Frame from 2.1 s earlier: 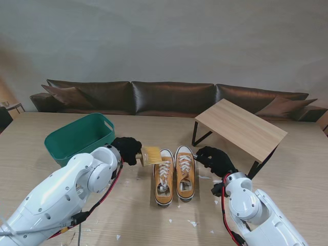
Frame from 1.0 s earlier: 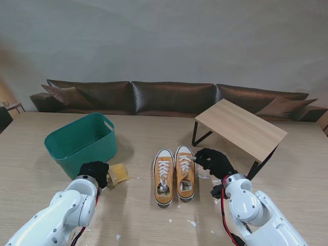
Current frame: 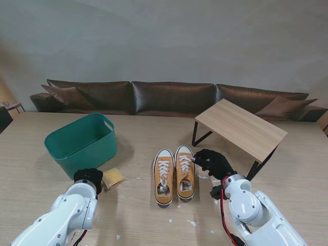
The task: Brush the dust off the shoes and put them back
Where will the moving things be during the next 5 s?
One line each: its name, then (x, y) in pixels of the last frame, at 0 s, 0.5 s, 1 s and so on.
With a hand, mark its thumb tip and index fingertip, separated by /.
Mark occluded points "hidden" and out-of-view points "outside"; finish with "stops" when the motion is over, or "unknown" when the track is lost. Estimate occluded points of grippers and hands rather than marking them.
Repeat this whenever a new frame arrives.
mustard canvas sneaker with black sole: (163, 177) (163, 177) (163, 177) (163, 177) (163, 177) (163, 177) (162, 177) (161, 176) (161, 174) (160, 173) (158, 168)
left hand: (102, 182)/(102, 174) (101, 183)/(102, 173) (104, 184)/(107, 171) (138, 182)/(142, 174) (151, 185)/(159, 183) (152, 188)/(160, 191) (151, 189)/(156, 192) (148, 188)/(154, 189) (148, 187)/(154, 186) (147, 183)/(153, 179) (145, 171)/(152, 166)

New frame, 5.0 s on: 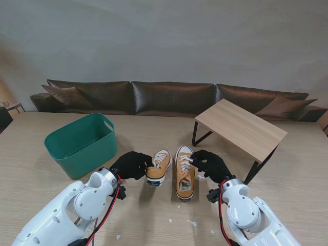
mustard canvas sneaker with black sole: (158, 168) (158, 160) (156, 153) (159, 149) (161, 147) (162, 144) (163, 147) (164, 151) (162, 156) (153, 167) (147, 176)
left hand: (145, 171)/(152, 166) (145, 161)/(150, 152) (145, 154)/(151, 143) (148, 150)/(154, 136) (151, 146)/(157, 131) (153, 143)/(160, 126) (154, 143)/(160, 126) (156, 143)/(159, 126) (155, 142)/(157, 128) (144, 139)/(146, 127) (135, 138)/(137, 129)
right hand: (189, 160)/(191, 156) (180, 159)/(182, 147) (166, 167)/(168, 138) (161, 167)/(166, 137) (157, 165)/(166, 138) (153, 163)/(165, 139) (152, 160)/(165, 140) (151, 156)/(166, 140) (149, 154)/(165, 142) (138, 163)/(155, 151) (130, 169)/(148, 158)

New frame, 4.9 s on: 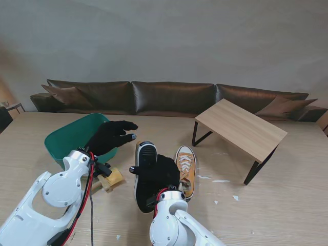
mustard canvas sneaker with black sole: (147, 176) (146, 176) (146, 176) (147, 177) (150, 180) (153, 184) stops
left hand: (135, 136)/(137, 127) (132, 144)/(133, 135) (129, 151)/(129, 142) (127, 157)/(126, 148) (128, 158)/(127, 150) (130, 159)/(128, 153) (132, 162)/(130, 157) (133, 164)/(131, 160) (136, 163)/(134, 159) (140, 161)/(137, 157) (140, 163)/(137, 159)
right hand: (130, 170)/(148, 158) (129, 168)/(148, 157) (128, 167)/(148, 155) (128, 167)/(149, 155) (132, 172)/(152, 156) (135, 174)/(154, 157) (135, 168)/(155, 152) (137, 164)/(157, 147) (145, 161)/(162, 144) (162, 170)/(169, 156) (175, 188)/(177, 175)

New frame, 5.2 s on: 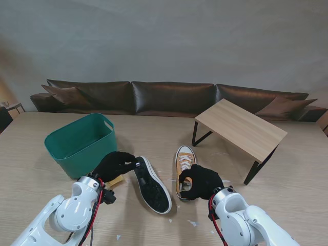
mustard canvas sneaker with black sole: (186, 173) (186, 173) (186, 173) (186, 175) (186, 175) (185, 171) (183, 161) (178, 157) (176, 151) (176, 145) (176, 143)
left hand: (139, 164)/(136, 160) (141, 164)/(138, 161) (142, 164)/(139, 161) (142, 164)/(139, 161) (141, 163)/(138, 161) (143, 162)/(141, 157) (147, 166)/(150, 149) (157, 163)/(162, 139) (169, 161)/(169, 136) (177, 159)/(171, 134) (181, 159)/(170, 134)
right hand: (180, 194)/(180, 181) (182, 200)/(183, 188) (182, 200)/(183, 188) (183, 202)/(184, 190) (180, 197)/(182, 183) (177, 184)/(181, 170) (174, 157)/(183, 148) (170, 150)/(180, 140) (169, 143)/(179, 134) (168, 136)/(178, 129) (168, 127)/(177, 122)

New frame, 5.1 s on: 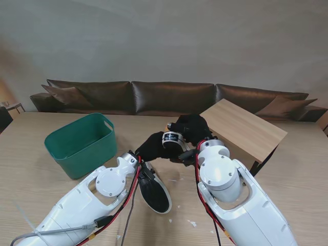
mustard canvas sneaker with black sole: (175, 143) (175, 147) (171, 141) (167, 136) (172, 136) (176, 140) (176, 142) (176, 142) (178, 150) (180, 160) (180, 169)
left hand: (182, 159)/(170, 134) (180, 153)/(167, 131) (177, 141)/(161, 124) (172, 133)/(155, 119) (176, 131)/(158, 118) (177, 130)/(160, 121) (173, 130)/(160, 126) (165, 130)/(158, 126) (157, 128)/(150, 118) (149, 130)/(142, 117) (145, 137)/(140, 125)
right hand: (168, 126)/(177, 120) (173, 119)/(181, 114) (181, 119)/(189, 114) (184, 143)/(189, 133) (173, 151)/(182, 139) (178, 150)/(187, 146) (182, 149)/(189, 149) (183, 148)/(191, 148) (186, 150)/(193, 151) (187, 157)/(194, 158) (185, 165)/(194, 166)

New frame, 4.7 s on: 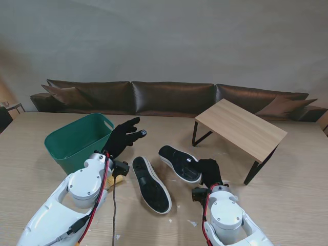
mustard canvas sneaker with black sole: (180, 164) (179, 172) (179, 176) (181, 176) stops
left hand: (146, 132)/(139, 119) (146, 141)/(141, 130) (147, 148)/(143, 138) (148, 149)/(145, 141) (148, 151)/(145, 142) (149, 151)/(146, 143) (149, 151)/(146, 143) (149, 154)/(146, 145) (149, 162)/(146, 152) (135, 175)/(130, 163) (120, 184)/(113, 171)
right hand: (187, 160)/(195, 162) (183, 170)/(193, 170) (181, 179)/(193, 174) (182, 181)/(194, 174) (184, 180)/(195, 172) (185, 178)/(194, 169) (183, 175)/(192, 167) (186, 164)/(192, 156) (192, 159)/(193, 149) (194, 160)/(195, 149) (194, 161)/(194, 150)

